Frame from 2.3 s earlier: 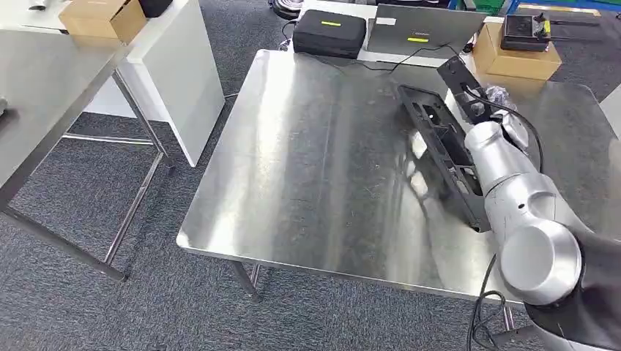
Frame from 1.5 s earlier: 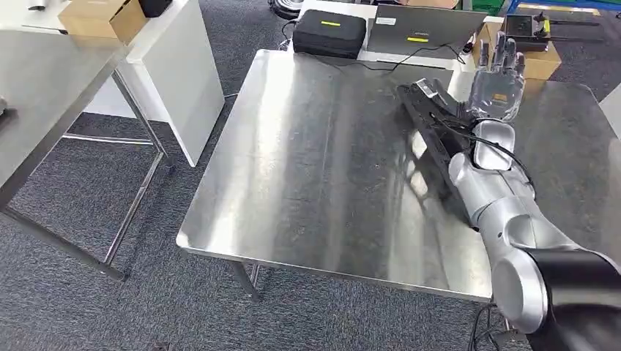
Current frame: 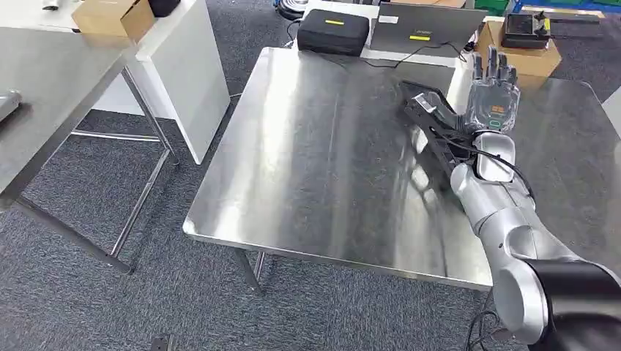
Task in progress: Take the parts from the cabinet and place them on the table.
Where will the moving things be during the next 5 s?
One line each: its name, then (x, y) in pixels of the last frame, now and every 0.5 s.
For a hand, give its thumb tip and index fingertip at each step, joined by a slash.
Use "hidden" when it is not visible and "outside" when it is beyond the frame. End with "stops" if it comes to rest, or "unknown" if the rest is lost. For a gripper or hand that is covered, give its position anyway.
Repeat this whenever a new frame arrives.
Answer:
right robot hand: (430, 95)/(477, 55) (429, 95)/(476, 56) (428, 94)/(475, 56) (427, 92)/(472, 54) (422, 100)/(464, 65) (411, 114)/(443, 91) outside outside outside outside outside

